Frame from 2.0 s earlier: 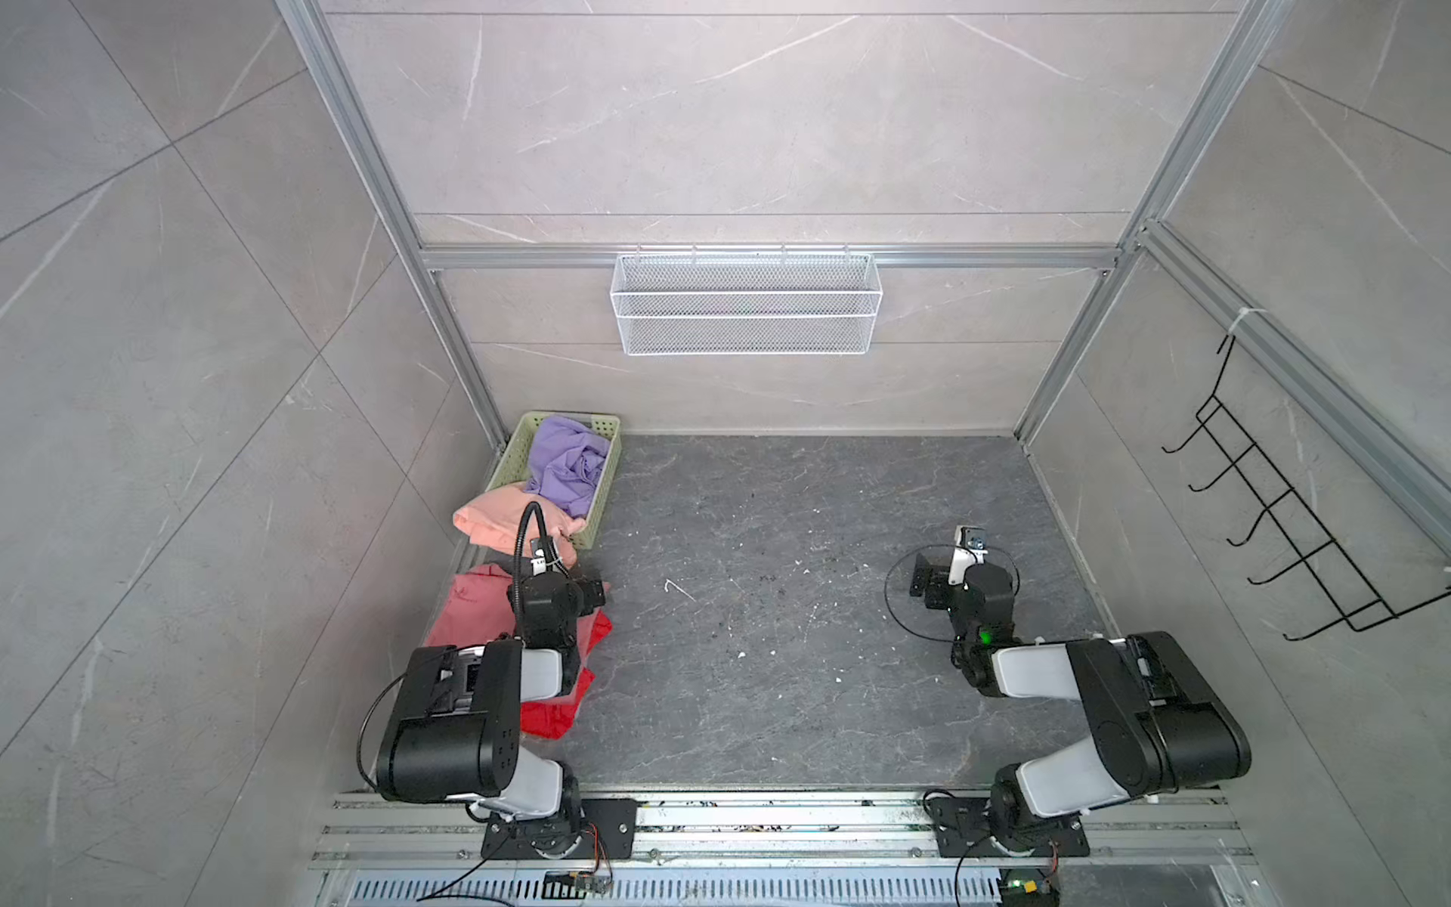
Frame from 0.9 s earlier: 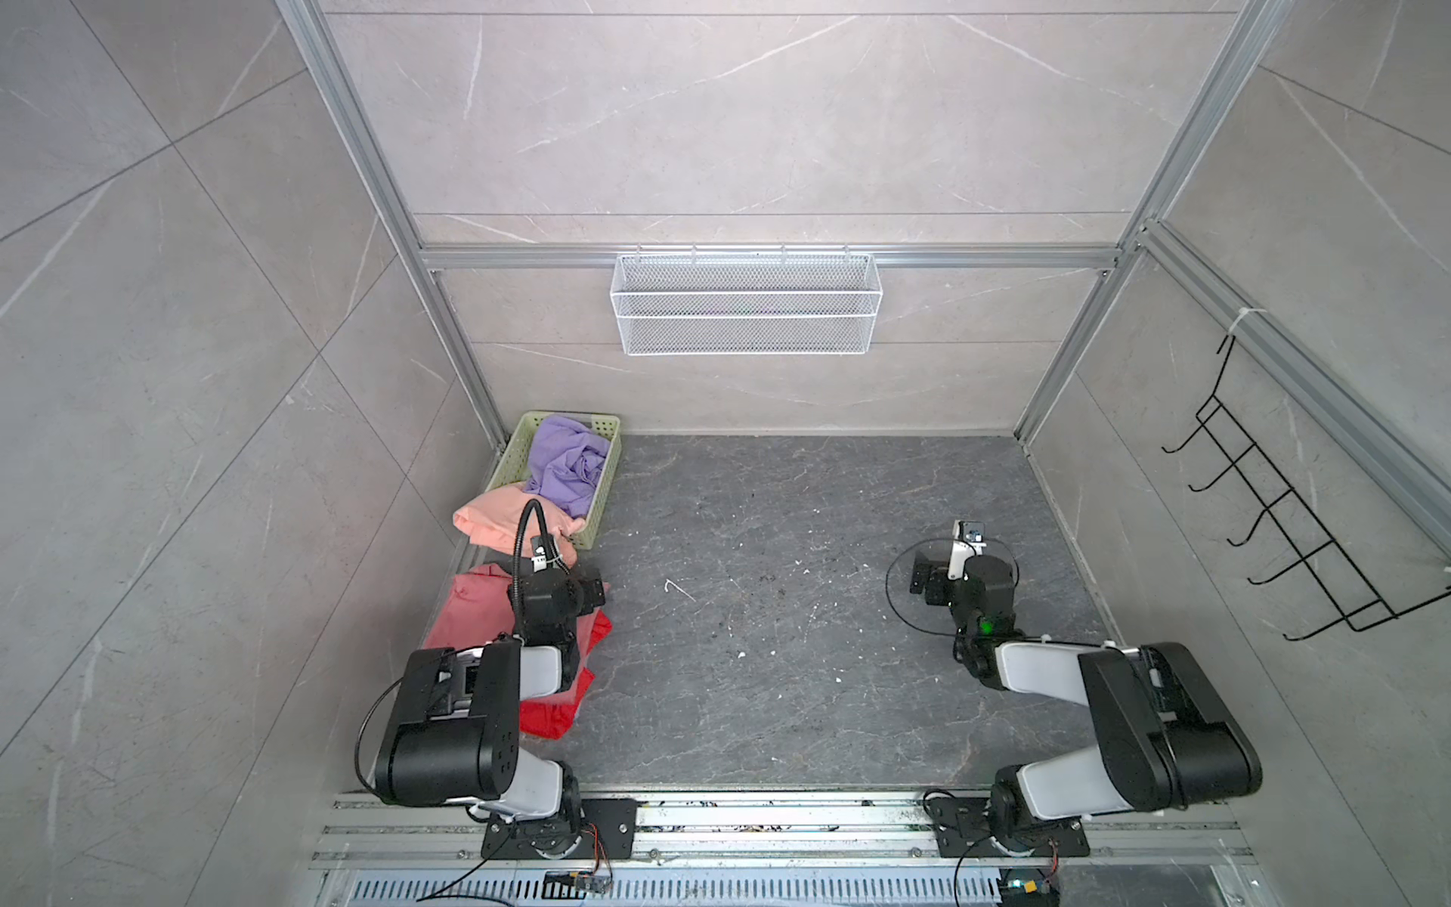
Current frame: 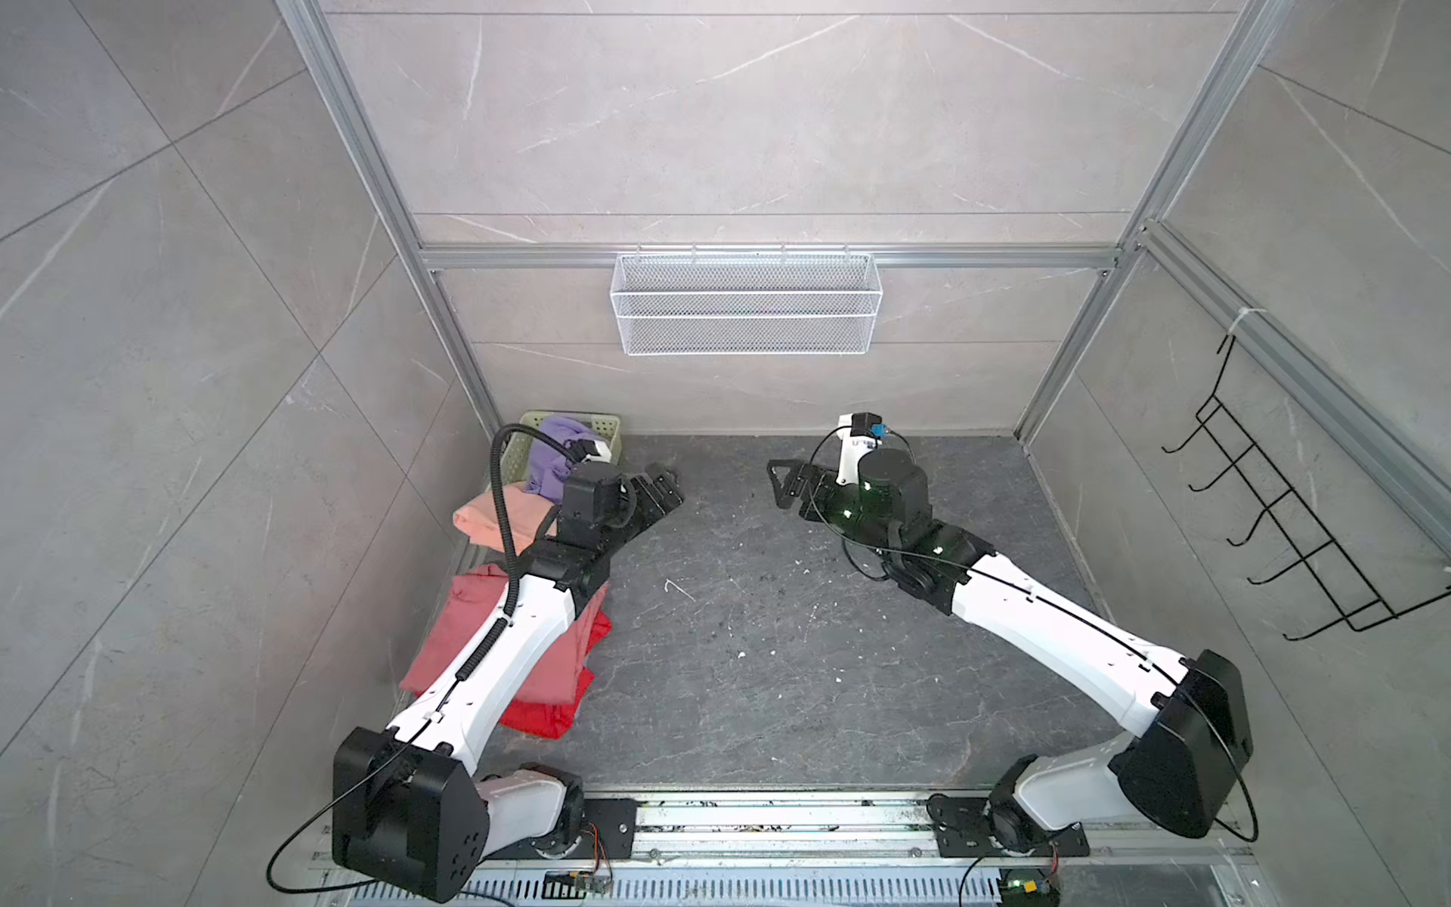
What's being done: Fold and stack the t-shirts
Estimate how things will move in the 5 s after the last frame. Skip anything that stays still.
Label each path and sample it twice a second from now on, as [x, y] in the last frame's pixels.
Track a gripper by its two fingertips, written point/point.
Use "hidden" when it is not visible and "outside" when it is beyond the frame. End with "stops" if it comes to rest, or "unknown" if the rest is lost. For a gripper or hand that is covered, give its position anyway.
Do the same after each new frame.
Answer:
peach printed t-shirt: [517, 524] [517, 524] [524, 526] [532, 524] [614, 488] [735, 453] [723, 483] stops
purple t-shirt: [567, 465] [567, 465] [567, 465] [567, 465] hidden [565, 500] stops
robot's left gripper: [628, 501]/[669, 471] [537, 511]/[572, 468] [518, 562]/[542, 521] [540, 523]/[540, 523] [611, 381]/[611, 380] [716, 363]/[716, 363] [731, 405]/[734, 403] [662, 494]/[691, 483] [657, 563]/[683, 551] [665, 552]/[691, 539] [660, 540]/[680, 532]
robot's right gripper: [771, 464]/[817, 474] [738, 443]/[785, 454] [722, 458]/[768, 466] [721, 464]/[768, 470] [729, 463]/[778, 464] [767, 446]/[817, 444] [789, 459]/[837, 463] [774, 483]/[820, 488] [709, 501]/[745, 502] [683, 505]/[718, 505] [703, 517]/[718, 517]

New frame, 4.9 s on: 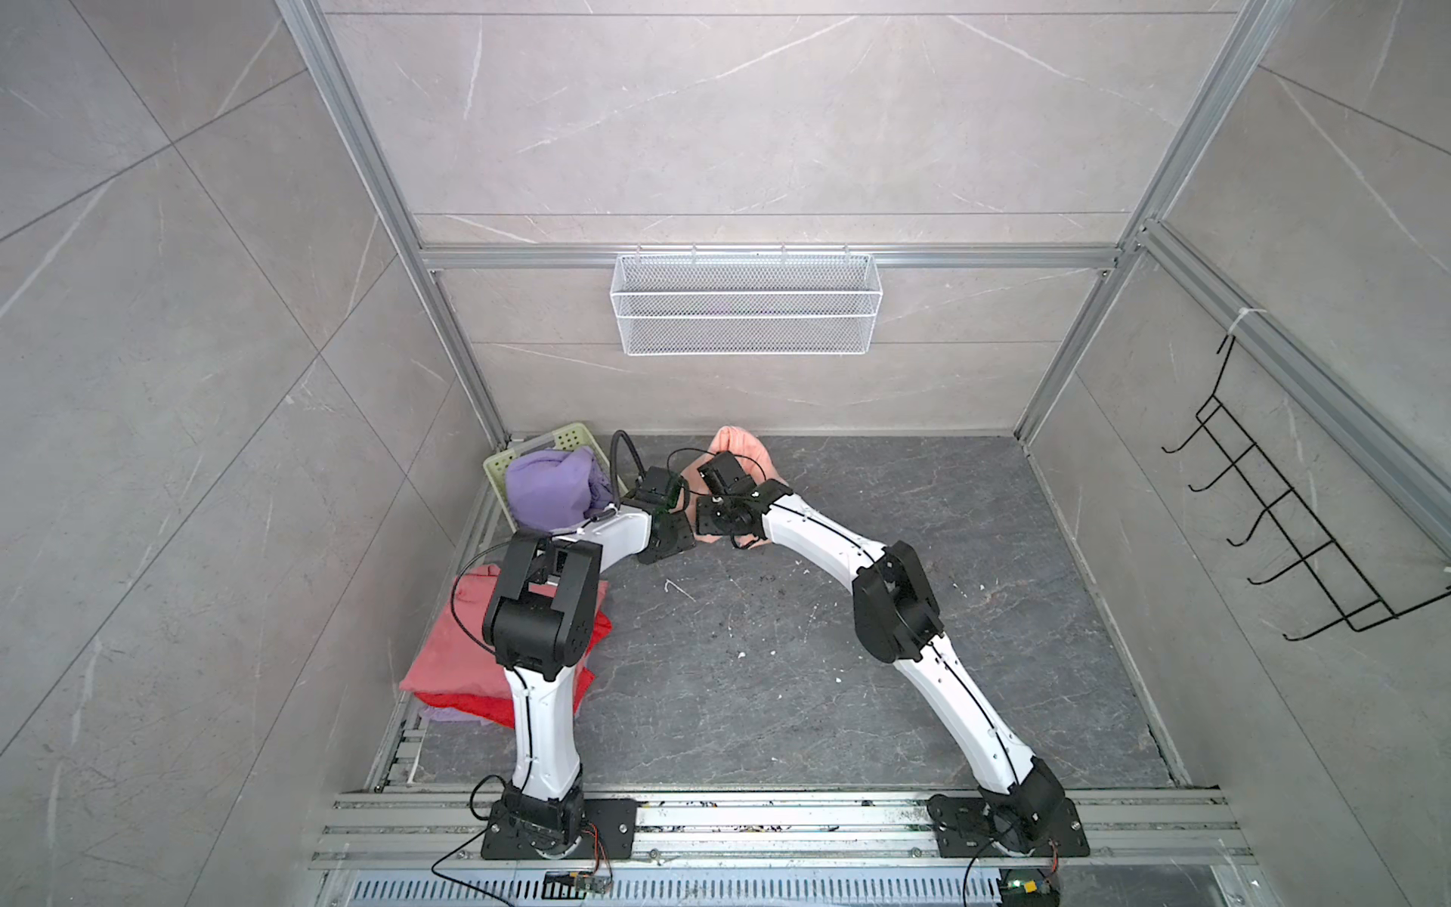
peach printed t-shirt: [732, 483] [734, 485] [731, 497] [723, 503] [721, 501] [721, 503] [755, 499] [778, 464] [803, 528] [803, 566] [800, 569]
robot's left gripper: [660, 544]/[683, 535] [664, 531]/[664, 530] [663, 546]/[663, 546] [678, 532]/[678, 532] [683, 525]/[684, 525] [681, 524]/[682, 524] [638, 492]/[638, 491] [591, 429]/[592, 429] [665, 463]/[667, 462] [663, 474]/[684, 460] [648, 581]/[668, 572]
robot's right gripper: [698, 519]/[721, 519] [721, 519]/[724, 519] [794, 490]/[797, 491] [747, 506]/[775, 509] [709, 550]/[737, 552] [707, 543]/[713, 544] [835, 463]/[836, 464] [998, 397]/[1000, 397] [982, 424]/[994, 425] [918, 459]/[957, 465] [908, 515]/[945, 529]

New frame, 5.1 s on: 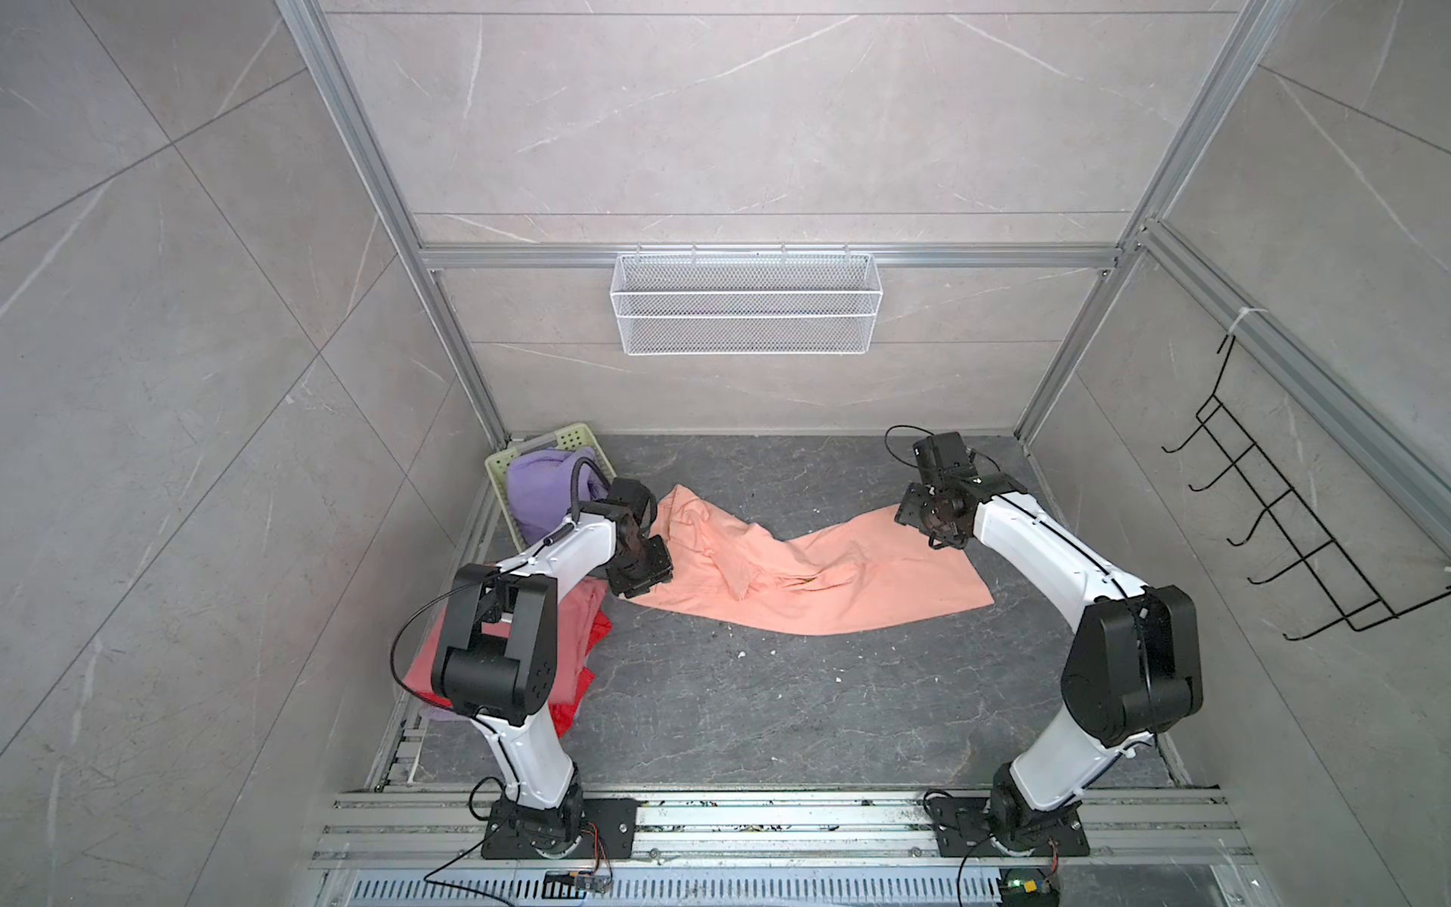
peach printed t-shirt: [800, 569] [800, 569] [800, 569] [800, 569] [800, 569] [800, 569] [800, 569] [802, 565] [816, 540] [834, 468] [885, 476]
robot's left gripper: [650, 585]/[668, 576] [655, 585]/[669, 578] [668, 574]/[669, 573] [663, 517]/[663, 517] [665, 498]/[665, 498] [665, 493]/[666, 493] [665, 482]/[666, 481] [665, 476]/[665, 476] [649, 441]/[649, 440] [594, 348]/[595, 348] [415, 274]/[416, 274]
robot's right gripper: [908, 513]/[945, 528] [916, 518]/[952, 535] [924, 520]/[960, 538] [937, 518]/[969, 540] [935, 535]/[955, 553] [938, 537]/[951, 550] [941, 536]/[949, 545] [946, 523]/[947, 523] [1008, 433]/[1009, 434] [1163, 341]/[1164, 342] [1382, 336]/[1384, 337]

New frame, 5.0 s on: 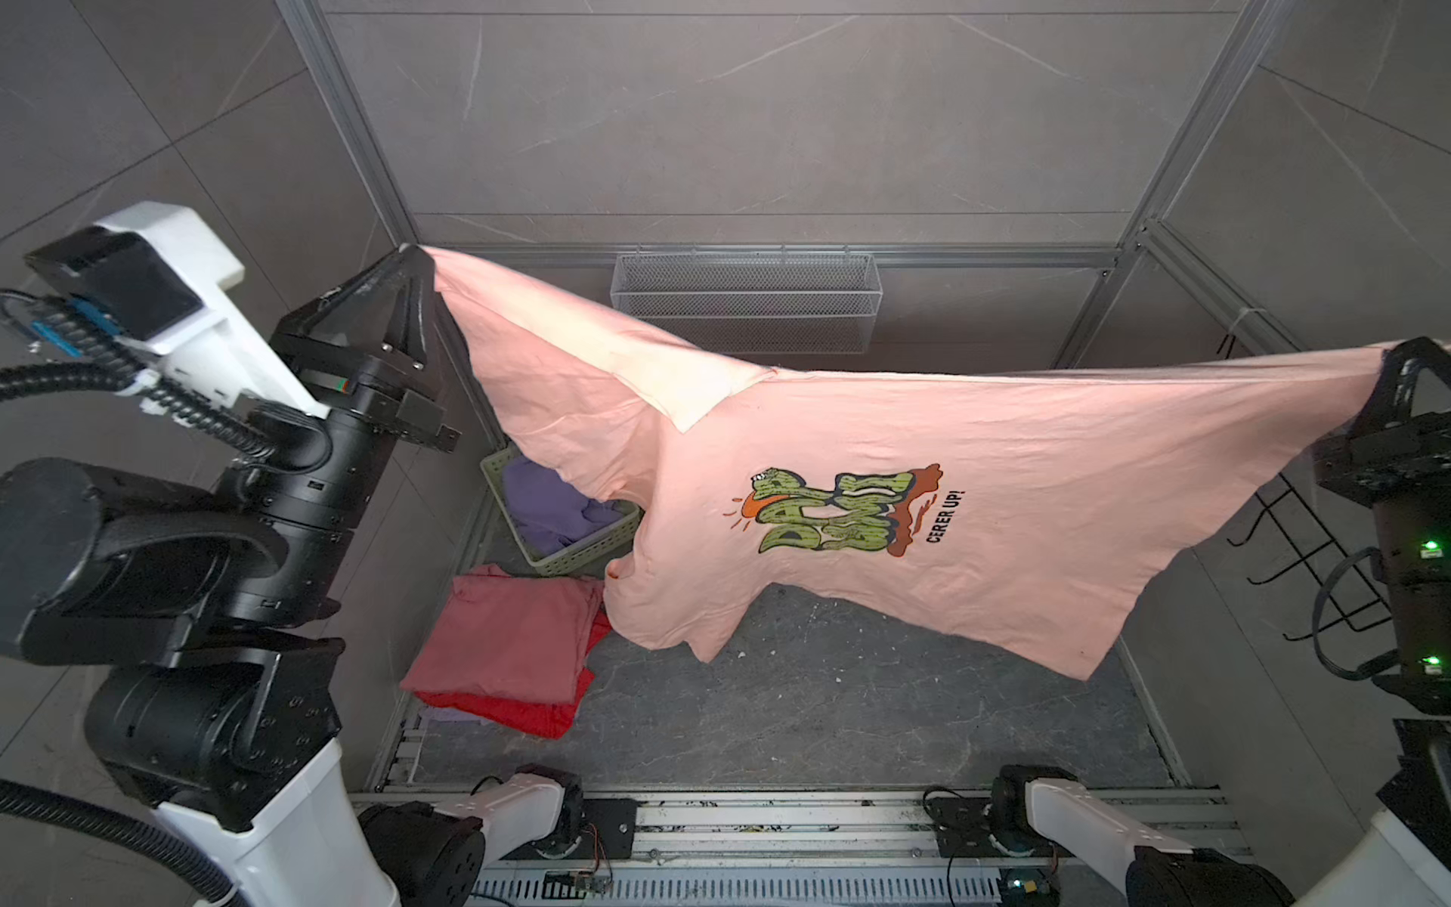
peach printed t-shirt: [889, 476] [844, 548] [832, 599] stops
robot's left gripper: [404, 271]/[405, 271] [628, 276]/[628, 276] [669, 379]/[705, 376] [684, 410]/[720, 404] [759, 478]/[783, 475] [767, 484]/[786, 481] [772, 475]/[788, 471] [752, 474]/[767, 470] [685, 452]/[700, 445] [689, 464]/[703, 457] [687, 470]/[702, 463]
robot's right gripper: [1388, 336]/[1390, 337] [1087, 365]/[1089, 366] [992, 425]/[1025, 441] [977, 449]/[1006, 471] [937, 501]/[959, 526] stops

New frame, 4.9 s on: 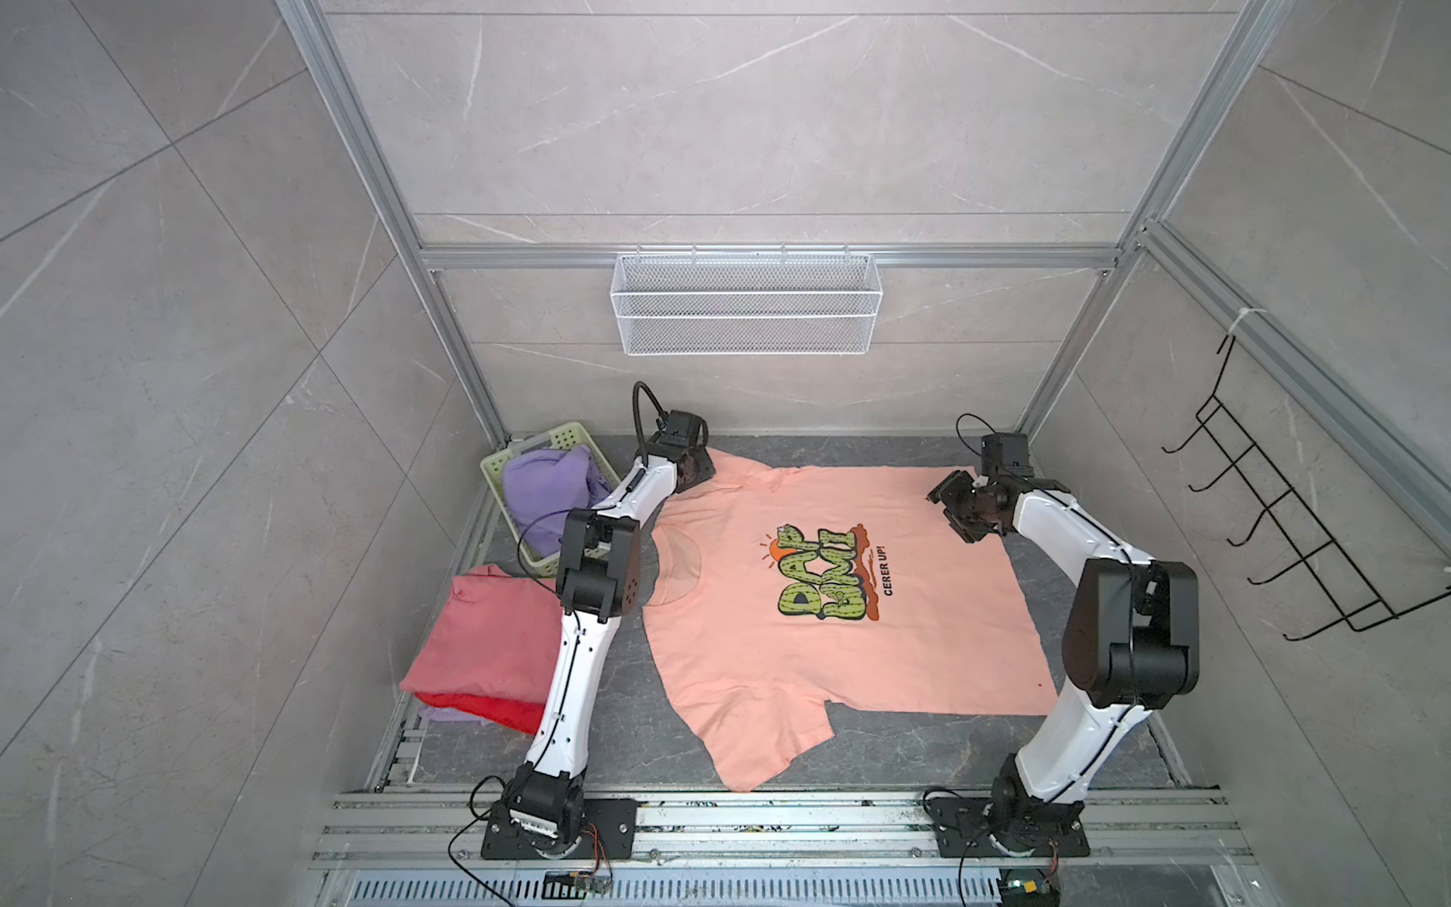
robot's left gripper: [688, 470]/[702, 463] [691, 464]/[702, 458] [694, 456]/[701, 452] [705, 441]/[705, 441] [696, 404]/[696, 403] [691, 422]/[700, 404] [687, 420]/[713, 401] [706, 529]/[743, 512] [699, 562]/[738, 544] [701, 547]/[739, 531] [708, 494]/[743, 478]
robot's right gripper: [929, 496]/[950, 521] [930, 498]/[951, 523] [929, 502]/[950, 527] [928, 507]/[949, 531] [930, 509]/[952, 534] [931, 511]/[953, 535] [926, 505]/[946, 530] [916, 507]/[936, 531] [921, 535]/[943, 558] [920, 520]/[942, 543] [913, 472]/[931, 494]

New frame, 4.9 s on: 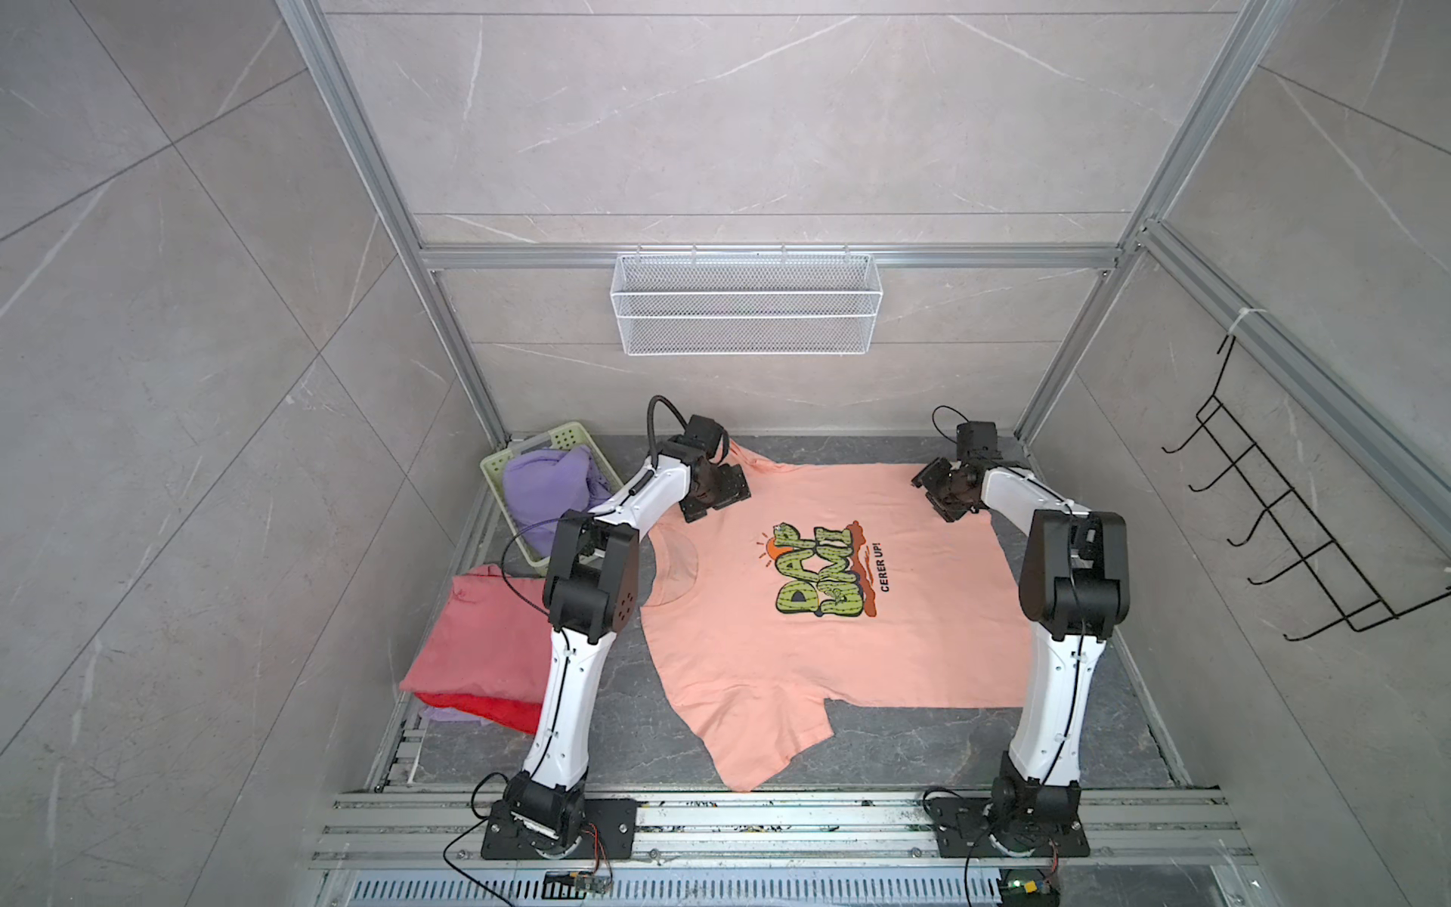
peach printed t-shirt: [830, 592] [829, 598] [827, 614] [825, 630] stops
robot's left gripper: [708, 506]/[745, 491] [698, 477]/[730, 459] [688, 510]/[720, 492] [681, 538]/[714, 522] [685, 461]/[720, 451] [677, 485]/[710, 477] [690, 480]/[715, 474] [693, 471]/[722, 465] [702, 453]/[726, 447] [711, 466]/[716, 465] [711, 466]/[711, 466]
robot's right gripper: [914, 482]/[934, 504] [907, 458]/[924, 479] [913, 501]/[934, 522] [922, 530]/[946, 551] [946, 466]/[969, 489] [973, 477]/[997, 500] [982, 487]/[1005, 511] [981, 487]/[1004, 511] [984, 491]/[1008, 515] [982, 495]/[1006, 517] [961, 513]/[988, 526]

